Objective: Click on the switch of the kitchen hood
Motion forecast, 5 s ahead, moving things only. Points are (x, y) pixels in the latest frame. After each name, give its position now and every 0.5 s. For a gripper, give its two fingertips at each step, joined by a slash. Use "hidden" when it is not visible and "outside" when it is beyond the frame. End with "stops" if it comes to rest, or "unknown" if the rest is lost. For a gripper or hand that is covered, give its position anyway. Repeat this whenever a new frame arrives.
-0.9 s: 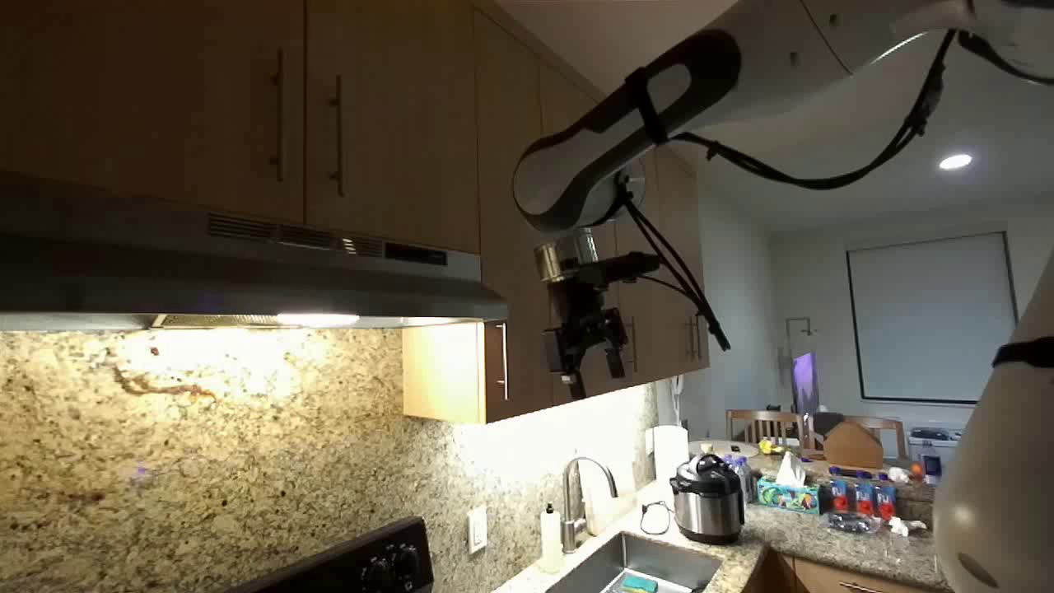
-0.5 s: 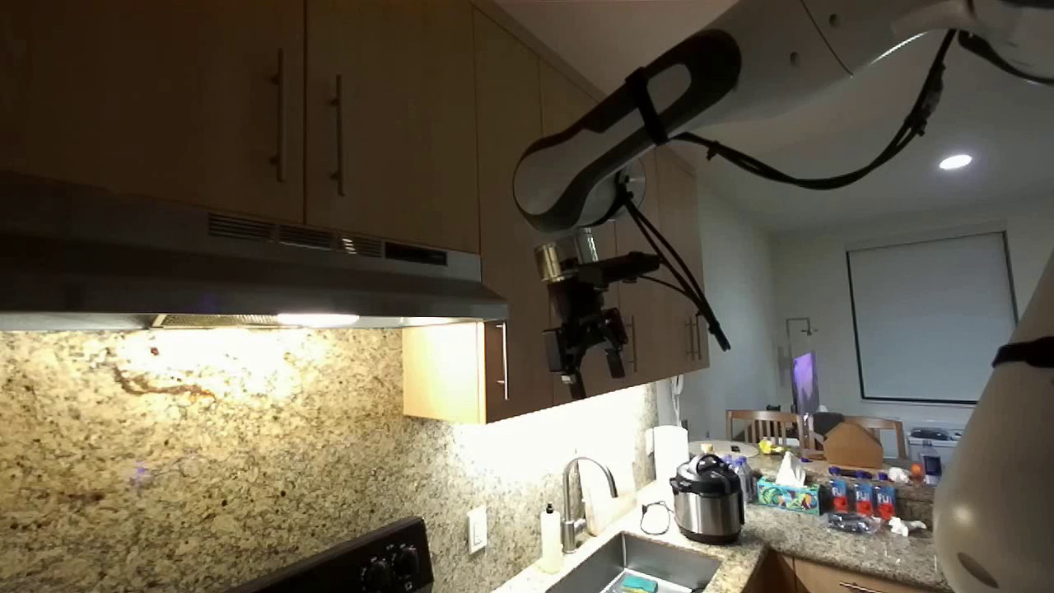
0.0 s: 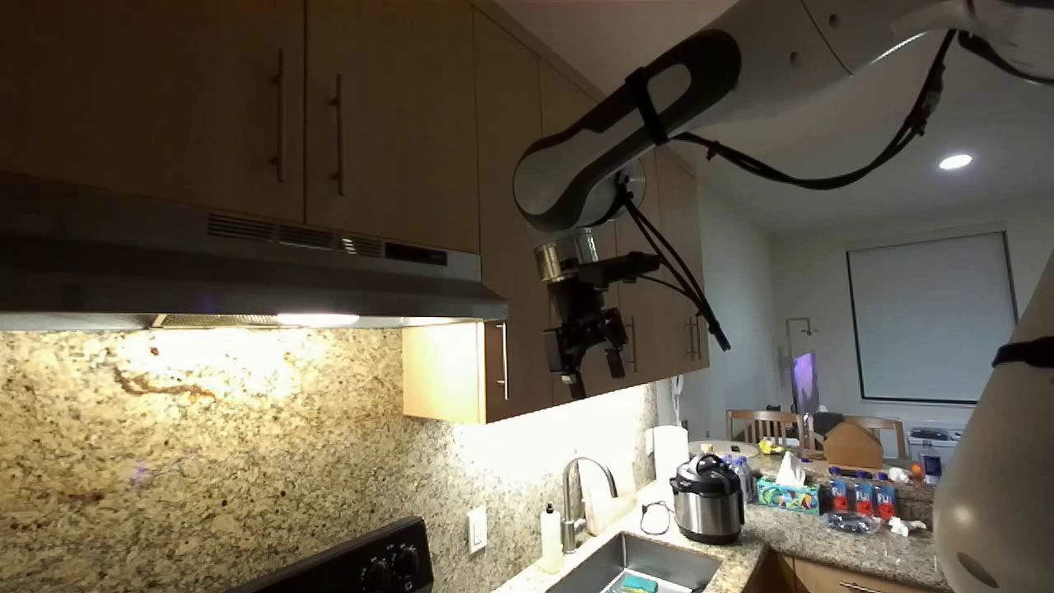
gripper: (618, 378)/(582, 398) (609, 375)/(573, 395) (619, 349)/(588, 363) (612, 292)/(585, 299) (549, 254)/(520, 252) (486, 248)/(447, 238) (463, 238)/(420, 229) (457, 235)/(413, 224) (436, 250)/(389, 241) (435, 250)/(389, 241) (428, 253)/(382, 246)

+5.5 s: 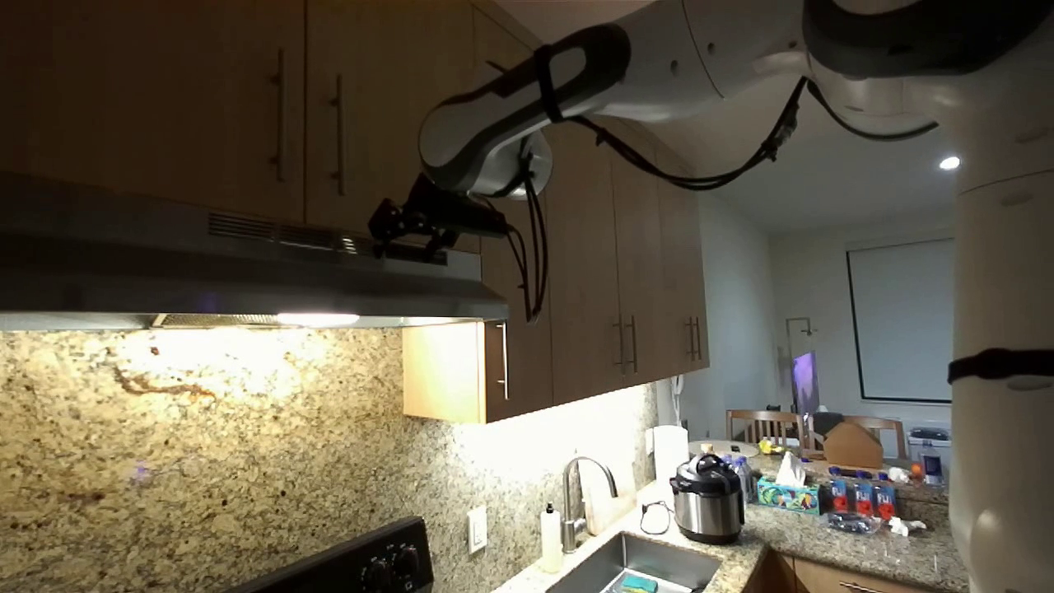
gripper: (423, 259)/(379, 254) (408, 248)/(364, 243) (400, 251)/(356, 246) (401, 250)/(356, 245) (386, 231)/(342, 222) (395, 165)/(349, 149) (427, 170)/(382, 158) (463, 207)/(417, 196) (514, 261)/(465, 256) (557, 316)/(509, 314) (572, 353)/(527, 353)

